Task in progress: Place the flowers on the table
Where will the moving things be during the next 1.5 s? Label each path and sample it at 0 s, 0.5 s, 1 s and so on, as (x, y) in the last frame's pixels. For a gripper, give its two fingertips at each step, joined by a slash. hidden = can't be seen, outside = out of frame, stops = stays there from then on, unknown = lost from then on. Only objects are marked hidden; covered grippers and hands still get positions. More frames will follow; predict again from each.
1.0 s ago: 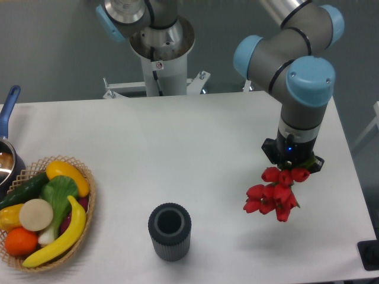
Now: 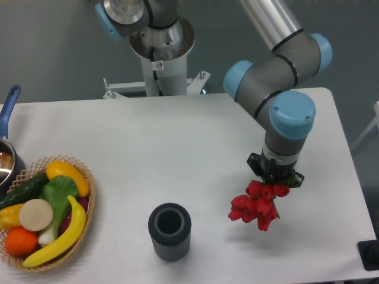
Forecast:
bouquet of red tulips: (259, 202) (253, 216) (250, 224) (250, 224)
black robot gripper: (269, 180)/(278, 182) (256, 185)/(275, 191) (251, 186)/(279, 196) (254, 184)/(288, 197)

